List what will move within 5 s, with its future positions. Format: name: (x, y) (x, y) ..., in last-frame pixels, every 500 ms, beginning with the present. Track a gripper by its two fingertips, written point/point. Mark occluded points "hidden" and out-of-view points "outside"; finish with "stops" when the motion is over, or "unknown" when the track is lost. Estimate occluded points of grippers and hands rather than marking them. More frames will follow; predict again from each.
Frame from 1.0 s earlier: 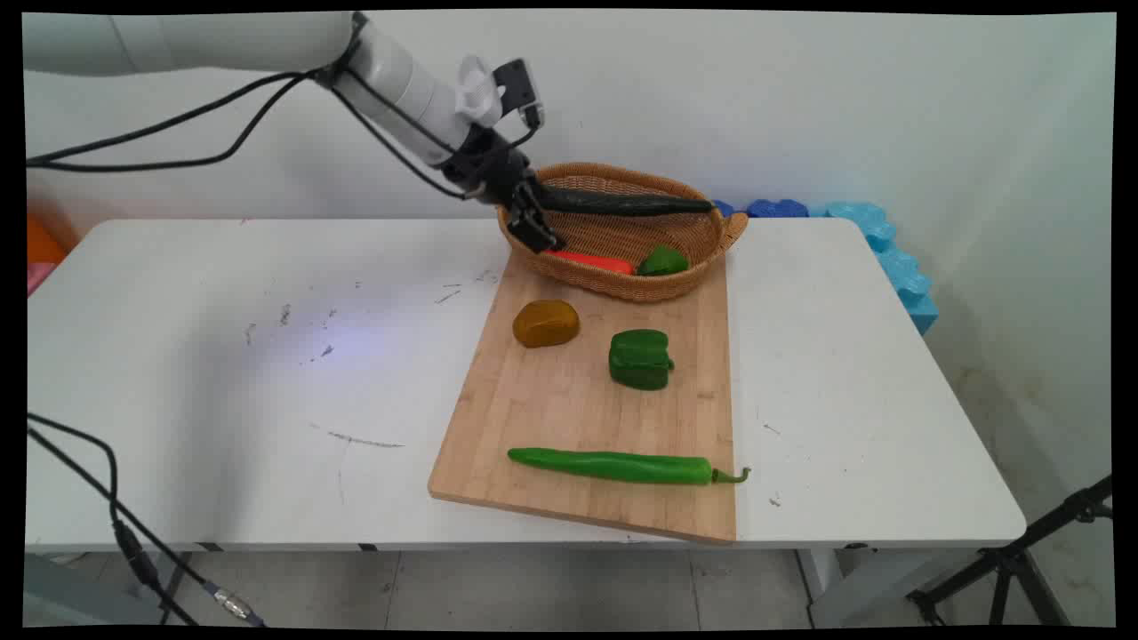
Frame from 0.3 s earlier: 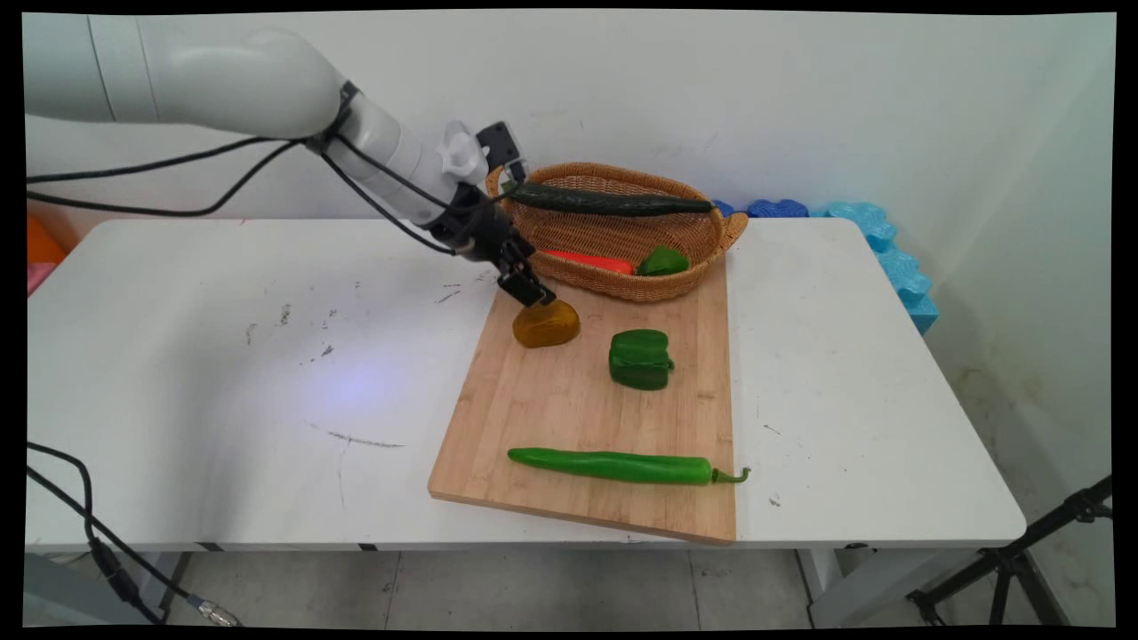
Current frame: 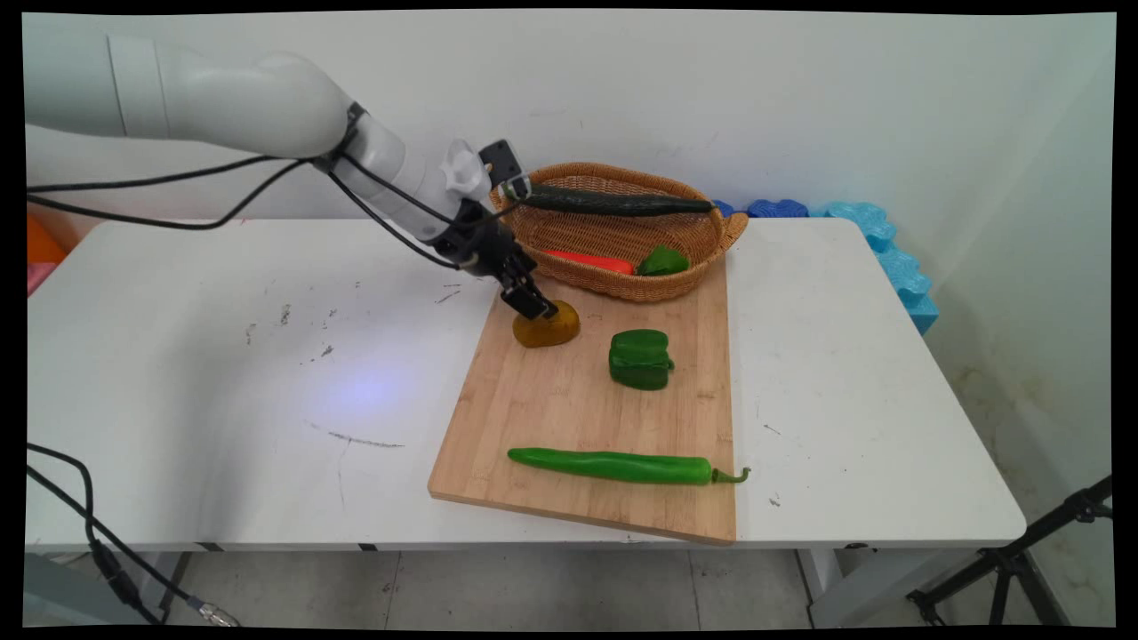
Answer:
brown kiwi fruit: (546, 324) (546, 324) (546, 324) (548, 322) (558, 302) (576, 260) (596, 228) (610, 221) (624, 214) (635, 230) (640, 245)
robot gripper: (542, 318)/(553, 306) (550, 334)/(561, 320) (554, 340)/(563, 325) (557, 336)/(564, 321) (565, 317)/(573, 303) (583, 276)/(591, 262) (601, 244)/(610, 230) (615, 236)/(623, 222) (629, 228)/(637, 214) (640, 238)/(648, 223) (645, 247)/(654, 233)

